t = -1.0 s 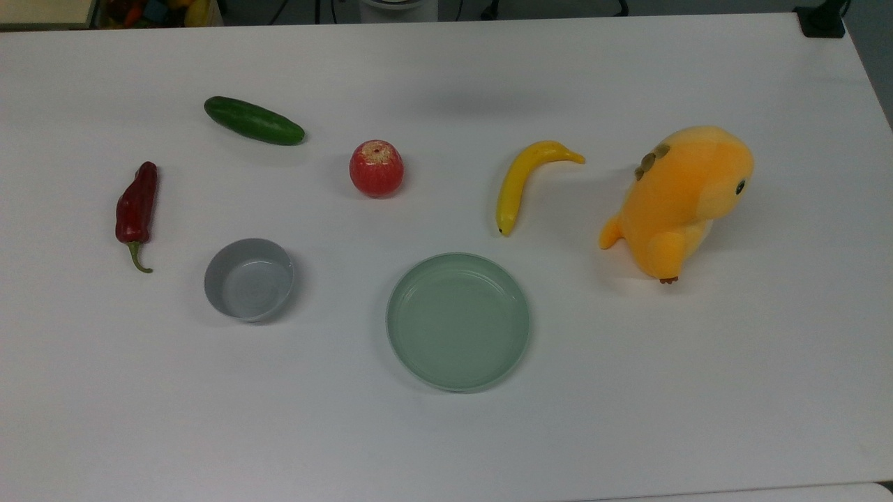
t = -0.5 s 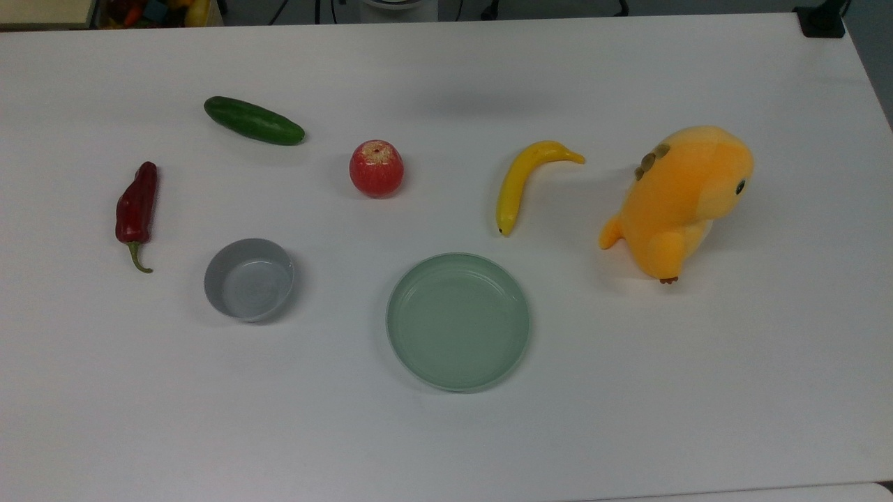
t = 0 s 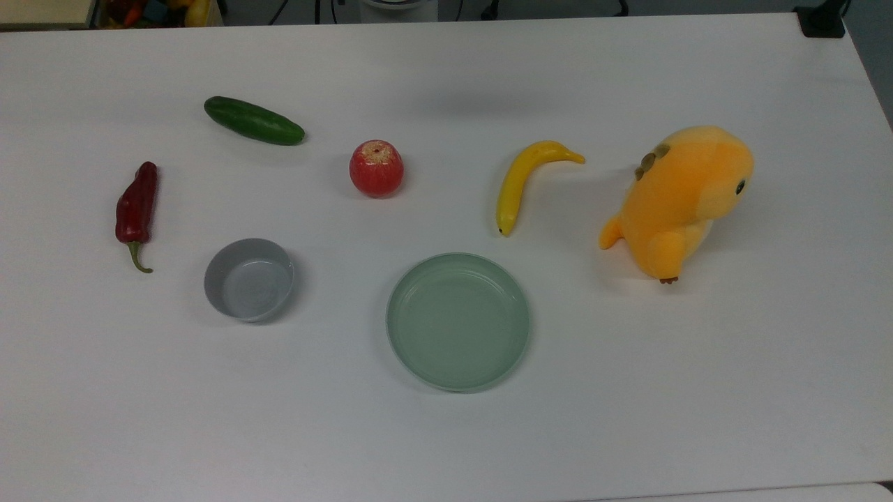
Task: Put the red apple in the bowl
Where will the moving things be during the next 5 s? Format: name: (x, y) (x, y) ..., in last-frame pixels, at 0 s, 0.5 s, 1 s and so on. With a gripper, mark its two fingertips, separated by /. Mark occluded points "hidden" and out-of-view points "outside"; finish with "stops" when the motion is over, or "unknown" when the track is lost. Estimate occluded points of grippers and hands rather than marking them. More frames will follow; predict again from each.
gripper: outside (344, 5)/outside (346, 38)/(421, 32) (343, 87)/(414, 83) (342, 112)/(408, 107) (348, 140)/(410, 135) (351, 158)/(410, 153) (351, 166)/(408, 160) (350, 168)/(402, 162) (352, 171)/(398, 166) (345, 170)/(394, 166)

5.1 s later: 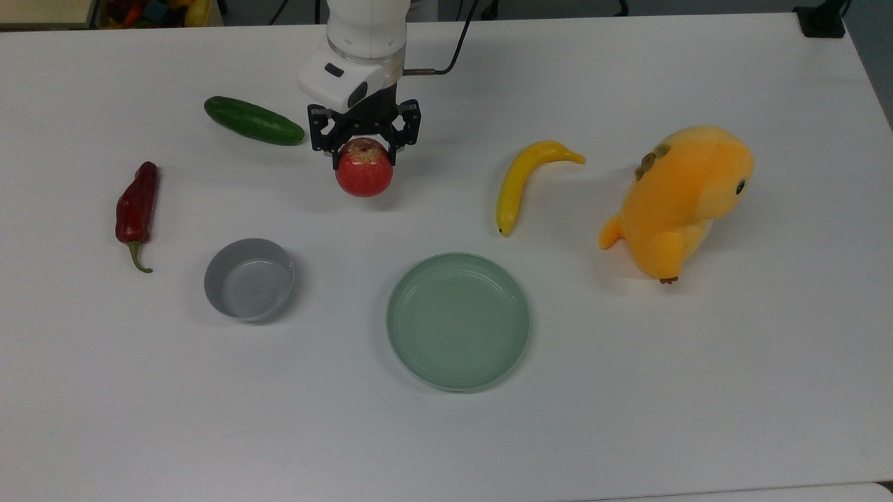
red apple: (364, 167) (326, 146) (272, 178) (236, 232) (248, 255) (251, 261) (241, 269) (241, 276) stops
gripper: (338, 165)/(388, 161) (297, 136)/(356, 136) (231, 175)/(292, 180) (206, 226)/(265, 233) (223, 249)/(278, 255) (225, 254)/(279, 260) (217, 260)/(271, 266) (215, 270)/(267, 277) (211, 268)/(275, 276) (205, 263)/(270, 271) (182, 193)/(254, 208)

